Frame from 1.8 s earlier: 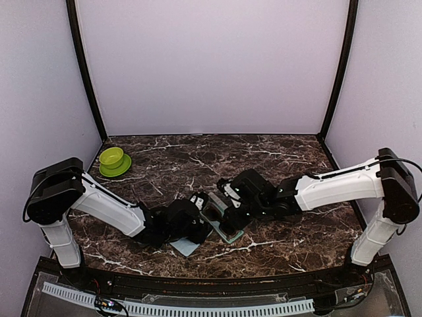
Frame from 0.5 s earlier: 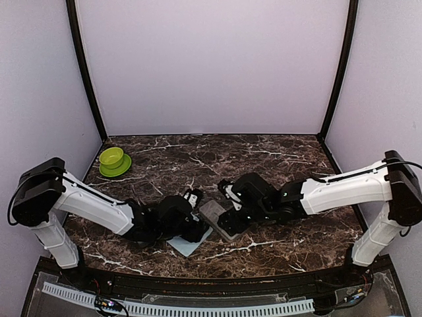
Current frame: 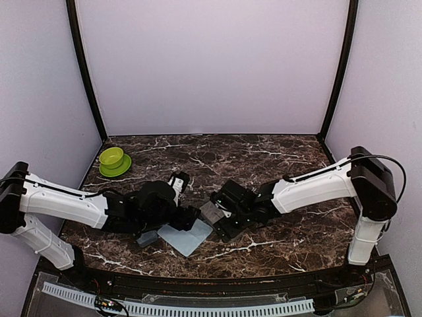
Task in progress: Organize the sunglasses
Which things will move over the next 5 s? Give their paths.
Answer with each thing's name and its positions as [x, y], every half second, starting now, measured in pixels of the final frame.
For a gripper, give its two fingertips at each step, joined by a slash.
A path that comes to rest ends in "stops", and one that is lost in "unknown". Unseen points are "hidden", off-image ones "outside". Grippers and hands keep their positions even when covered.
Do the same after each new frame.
grey glasses case: [221, 220] [247, 202] [250, 186] [245, 187] stops
blue-grey glasses case with mint lining: [139, 225] [139, 225] [139, 225] [139, 225] [139, 225] [139, 225] [139, 225] [139, 225] [137, 225] [134, 226] [142, 216]
robot's left gripper: [180, 203]/[199, 211] [159, 186]/[179, 192] [151, 185]/[171, 191] [141, 184]/[161, 188] [129, 187]/[150, 188] [125, 205]/[144, 203] [127, 222]/[152, 218] [127, 230]/[153, 226] [131, 232]/[153, 227] [125, 234]/[146, 230] [128, 216]/[150, 217]
robot's right gripper: [218, 233]/[236, 219] [241, 213]/[256, 205] [249, 195]/[261, 185] [242, 197]/[257, 183] [232, 176]/[253, 162] [185, 219]/[207, 203] [185, 223]/[206, 207] [188, 226]/[208, 210] [188, 226]/[208, 210] [189, 226]/[208, 210] [193, 220]/[212, 206]

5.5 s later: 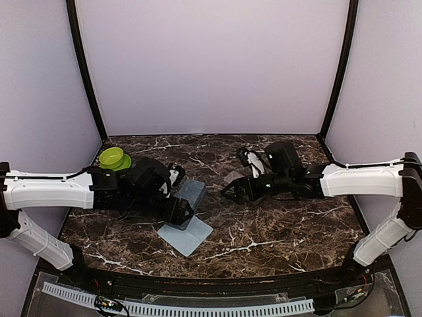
blue-grey glasses case with mint lining: [187, 203] [207, 207] [220, 217] [226, 218] [229, 223] [231, 225] [236, 228] [237, 228] [238, 228] [238, 228] [241, 218]
robot's left gripper: [174, 207]/[192, 214] [199, 209]/[216, 213] [209, 223]/[227, 228] [216, 221]/[234, 226] [218, 226]/[236, 231] [217, 231]/[240, 239] [226, 243]/[246, 252] [207, 221]/[228, 234] [176, 201]/[200, 211] [176, 202]/[199, 212] [182, 211]/[203, 222]
robot's right gripper: [222, 193]/[240, 186] [231, 191]/[248, 189] [237, 194]/[257, 194] [241, 201]/[261, 201] [244, 200]/[264, 200] [245, 202]/[266, 202] [252, 204]/[274, 205] [241, 221]/[264, 219] [219, 234]/[247, 228] [226, 236]/[247, 231] [232, 228]/[250, 220]

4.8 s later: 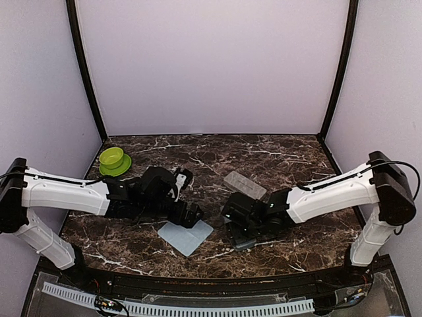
blue-grey glasses case with mint lining: [238, 228] [236, 218] [228, 224] [225, 231] [223, 232] [222, 230] [221, 230] [221, 231] [218, 233] [216, 236] [215, 237]
robot's left gripper: [180, 205]/[203, 215] [192, 210]/[206, 227] [198, 213]/[196, 234] [207, 219]/[198, 238] [210, 221]/[197, 240] [211, 222]/[200, 237] [211, 221]/[201, 234] [209, 223]/[200, 238] [204, 225]/[196, 242] [202, 228]/[196, 249] [201, 229]/[196, 251]
robot's right gripper: [229, 234]/[248, 228] [232, 225]/[246, 212] [232, 240]/[239, 223] [230, 247]/[233, 231] [228, 245]/[230, 228] [227, 243]/[229, 227] [226, 243]/[229, 228] [227, 239]/[229, 227] [223, 235]/[225, 228] [223, 230]/[224, 228] [225, 229]/[223, 227]

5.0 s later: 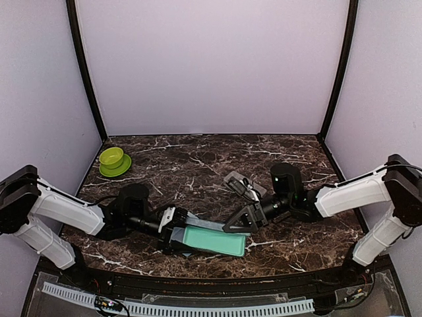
blue-grey glasses case with mint lining: [215, 237] [216, 234] [216, 231] [216, 238] [222, 236] [225, 235] [227, 237] [230, 240] [234, 238] [240, 234] [238, 226]
robot's left gripper: [201, 229]/[196, 251] [201, 229]/[197, 251] [201, 226]/[198, 249] [200, 235]/[195, 257] [205, 232]/[202, 252] [210, 233]/[206, 252] [210, 236]/[206, 254] [213, 240]/[208, 257] [215, 237]/[210, 254] [209, 225]/[209, 249] [192, 200]/[203, 223]
robot's right gripper: [225, 229]/[223, 227] [224, 221]/[224, 224] [224, 218]/[225, 220] [230, 207]/[241, 212] [245, 198]/[257, 194] [237, 228]/[247, 212] [237, 232]/[241, 224] [240, 233]/[242, 228] [243, 231]/[245, 226] [251, 227]/[253, 223] [250, 216]/[253, 212]

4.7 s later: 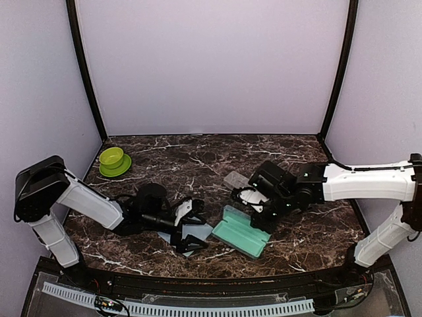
blue-grey glasses case with mint lining: [242, 232] [237, 223] [235, 219] stops
light blue cleaning cloth: [185, 232] [185, 232] [185, 232] [185, 232] [185, 232] [187, 235] [194, 249] [193, 255] stops
robot's left gripper: [206, 222]/[207, 246] [188, 197]/[201, 219] [177, 196]/[193, 217] [166, 213]/[184, 224] [175, 222]/[195, 235] [180, 227]/[199, 241] [187, 239]/[202, 258] [184, 242]/[197, 266] [164, 237]/[176, 246] [161, 244]/[171, 250] [162, 245]/[172, 250]
robot's right gripper: [253, 225]/[255, 221] [246, 213]/[248, 209] [237, 212]/[243, 199] [226, 199]/[239, 184] [216, 212]/[229, 199] [226, 216]/[240, 204] [227, 217]/[240, 205] [229, 225]/[241, 214] [209, 231]/[218, 224] [193, 232]/[201, 226] [197, 239]/[203, 233]

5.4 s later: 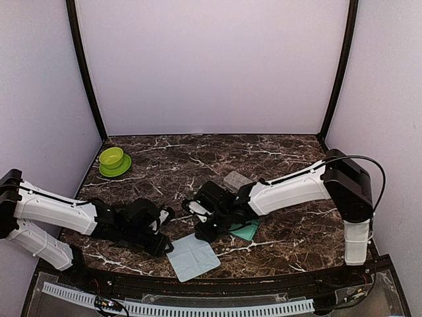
light blue cleaning cloth: [193, 256] [193, 256] [193, 256] [196, 252] [199, 250] [202, 249] [204, 252] [204, 254] [204, 255] stops
robot's left gripper: [164, 244]/[172, 249] [165, 245]/[170, 248] [167, 246]/[168, 246] [171, 241]/[172, 242] [177, 235]/[178, 236] [183, 237]/[183, 237] [184, 246]/[184, 246] [184, 248]/[184, 249] [184, 252]/[184, 252] [185, 255]/[185, 255] [185, 257]/[185, 257]
robot's right gripper: [197, 238]/[201, 233] [197, 237]/[200, 234] [198, 236]/[200, 234] [203, 232]/[203, 232] [207, 226]/[207, 226] [212, 229]/[212, 228] [217, 234]/[217, 233] [217, 240]/[217, 239] [218, 244]/[219, 244] [218, 246]/[218, 245] [219, 248]/[219, 247]

